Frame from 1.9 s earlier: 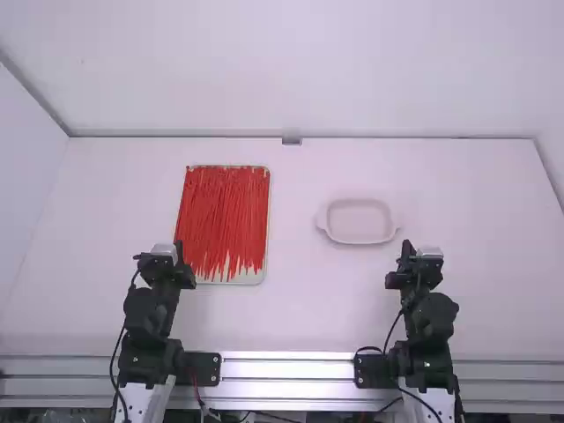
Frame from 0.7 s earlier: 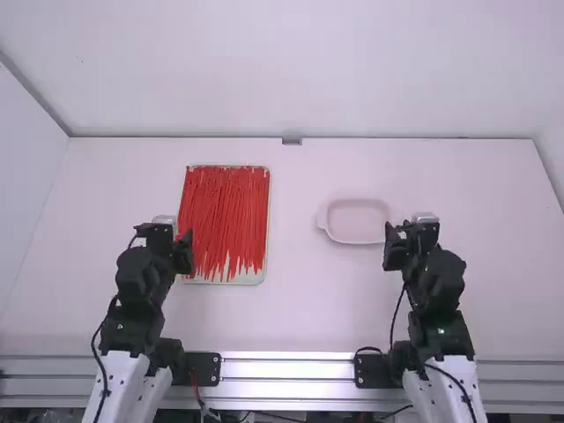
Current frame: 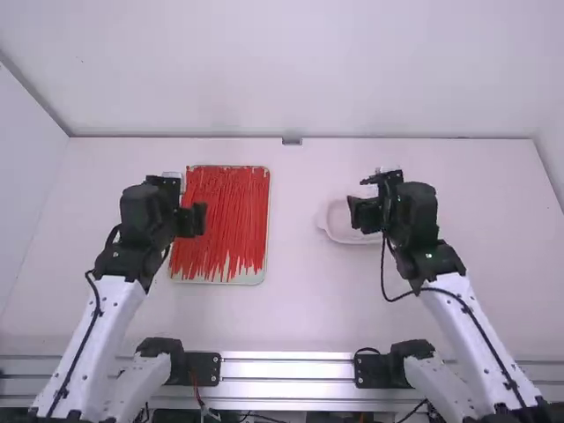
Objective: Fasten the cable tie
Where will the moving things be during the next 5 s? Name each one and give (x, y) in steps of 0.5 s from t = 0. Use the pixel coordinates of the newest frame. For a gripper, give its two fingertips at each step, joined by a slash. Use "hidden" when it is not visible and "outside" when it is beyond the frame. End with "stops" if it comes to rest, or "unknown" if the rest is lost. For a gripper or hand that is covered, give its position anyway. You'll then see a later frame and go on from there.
robot's left gripper: (176, 204)/(207, 205) (180, 202)/(216, 202) (183, 204)/(219, 205) (182, 185)/(218, 184) (192, 178)/(226, 177) (197, 183)/(226, 181) (202, 182)/(220, 180) (207, 186)/(218, 185) (212, 183)/(223, 182) (212, 180)/(225, 179) (216, 184)/(225, 183)
robot's right gripper: (348, 197)/(378, 189) (347, 206)/(384, 201) (352, 212)/(392, 204) (329, 211)/(365, 199) (327, 211)/(363, 200) (328, 216)/(364, 207) stops

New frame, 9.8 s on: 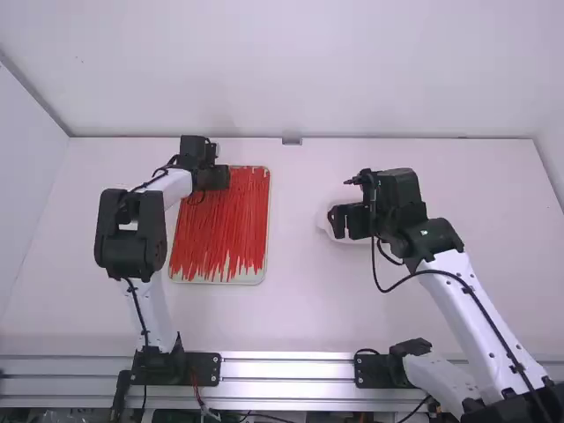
red cable tie: (206, 219) (206, 219) (206, 219) (207, 219) (207, 219) (207, 219) (207, 216) (207, 213) (206, 202) (197, 190) (191, 197)
robot's left gripper: (211, 178)/(229, 177) (216, 185)/(228, 184) (217, 184)/(228, 183) (218, 181)/(227, 180) (219, 183)/(224, 183) (219, 185)/(223, 185) (220, 186)/(222, 186) (220, 180)/(221, 180) (215, 154)/(216, 154) (194, 122)/(196, 121) (181, 139)/(182, 139)
robot's right gripper: (328, 215)/(364, 206) (328, 216)/(365, 208) (328, 218)/(365, 209) (328, 218)/(365, 209) (328, 218)/(365, 209) (328, 217)/(365, 208) (328, 217)/(365, 208) (328, 217)/(365, 208) (327, 213)/(364, 205) (313, 196)/(347, 184) (301, 189)/(332, 171)

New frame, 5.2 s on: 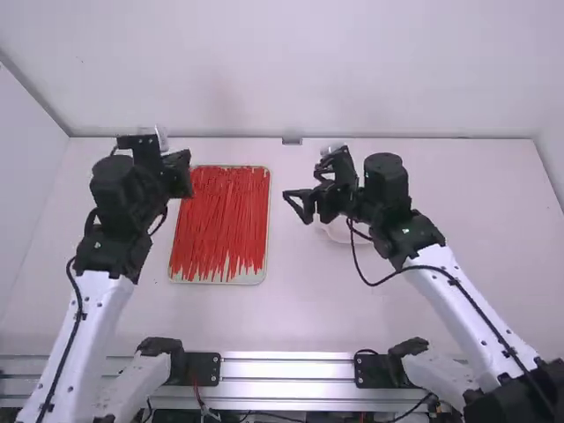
red cable tie: (191, 204) (222, 203) (264, 201) (268, 199) (276, 195) (289, 187) (280, 184) (277, 186) (274, 187) (275, 185) (274, 181)
robot's left gripper: (187, 153)/(189, 153) (218, 149)/(219, 149) (259, 151)/(260, 151) (263, 145)/(264, 146) (258, 144)/(272, 153) (255, 140)/(268, 181) (267, 139)/(270, 181) (270, 156)/(269, 168) (272, 162)/(271, 166) (272, 163)/(272, 163) (275, 139)/(275, 139)
robot's right gripper: (283, 195)/(312, 173) (250, 200)/(274, 176) (248, 193)/(270, 172) (255, 186)/(261, 181) (268, 177)/(268, 177) (279, 177)/(279, 177) (267, 183)/(267, 183) (264, 184)/(264, 184) (266, 182)/(266, 182) (266, 182)/(266, 182) (263, 206)/(269, 159)

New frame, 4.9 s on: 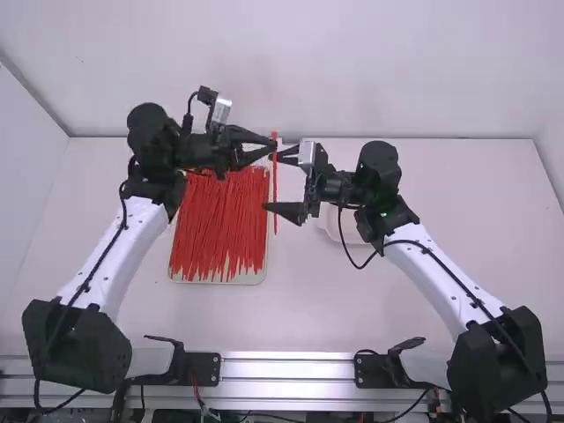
red cable tie: (275, 182) (270, 177) (265, 172) (261, 173) (260, 177) (261, 178) (263, 178) (266, 177) (268, 177) (269, 174) (270, 170)
robot's left gripper: (276, 145)/(276, 145) (264, 112)/(264, 112) (259, 109)/(259, 109) (261, 117)/(261, 117) (260, 119)/(260, 119) (261, 120)/(261, 120) (262, 120)/(262, 120) (265, 121)/(265, 121) (265, 121)/(265, 121) (265, 122)/(265, 122) (265, 133)/(265, 133)
robot's right gripper: (263, 205)/(269, 159) (274, 209)/(280, 165) (284, 207)/(287, 160) (268, 217)/(261, 181) (265, 223)/(256, 193) (272, 222)/(268, 204) (269, 219)/(267, 211) (268, 217)/(268, 214) (268, 216)/(268, 216) (268, 216)/(268, 216) (269, 209)/(269, 209)

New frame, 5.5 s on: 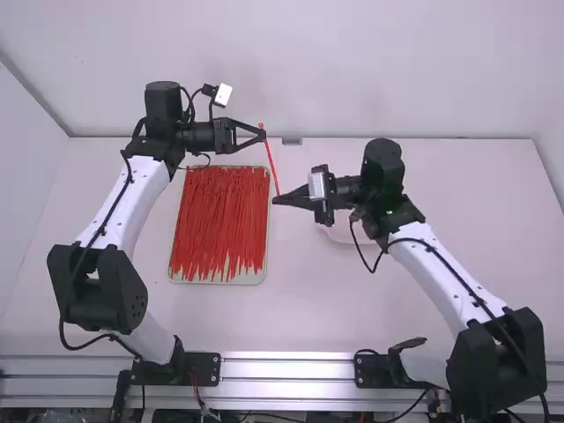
robot's left gripper: (265, 134)/(265, 134) (265, 137)/(265, 137) (266, 144)/(266, 144) (266, 139)/(266, 139) (266, 144)/(266, 144) (270, 147)/(270, 147) (265, 143)/(265, 143) (263, 142)/(263, 142) (264, 145)/(264, 145) stops
robot's right gripper: (273, 202)/(273, 202) (268, 192)/(268, 192) (264, 171)/(264, 171) (264, 177)/(264, 177) (264, 175)/(264, 175) (259, 177)/(259, 177) (259, 177)/(259, 177) stops

